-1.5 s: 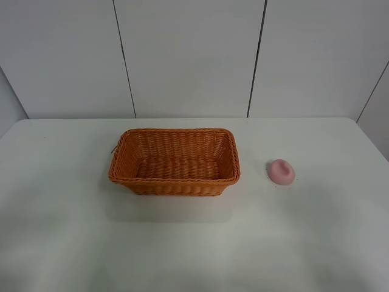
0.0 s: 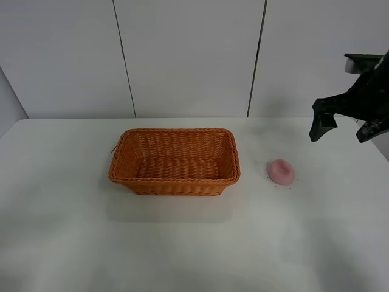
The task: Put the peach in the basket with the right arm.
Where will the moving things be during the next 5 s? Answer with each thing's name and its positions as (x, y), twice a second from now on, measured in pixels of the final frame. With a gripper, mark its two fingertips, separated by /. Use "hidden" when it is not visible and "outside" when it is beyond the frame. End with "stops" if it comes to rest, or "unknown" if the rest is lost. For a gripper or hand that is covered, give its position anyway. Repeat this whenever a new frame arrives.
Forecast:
pink peach: (282, 172) (282, 172) (282, 172) (282, 172) (282, 170) (283, 168) (292, 133) (289, 101) (235, 114) (193, 153) (183, 172)
black robot gripper: (313, 141)/(361, 142) (283, 149)/(321, 144) (271, 160)/(307, 157) (266, 174)/(301, 171) (270, 175)/(294, 173) (279, 171)/(286, 170) (289, 137)/(291, 136) (285, 106)/(288, 105) (232, 119)/(234, 118) (190, 156)/(192, 155) (166, 168)/(198, 150)

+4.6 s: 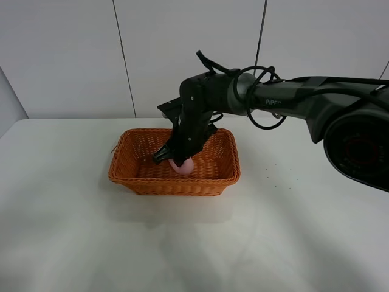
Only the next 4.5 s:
pink peach: (181, 164) (182, 172) stops
black robot gripper: (178, 167)/(181, 165) (164, 157)/(197, 140) (160, 124)/(197, 108) (206, 99)/(242, 90) (263, 88)/(299, 85) (297, 88)/(338, 87) (338, 149)/(373, 149) outside outside outside

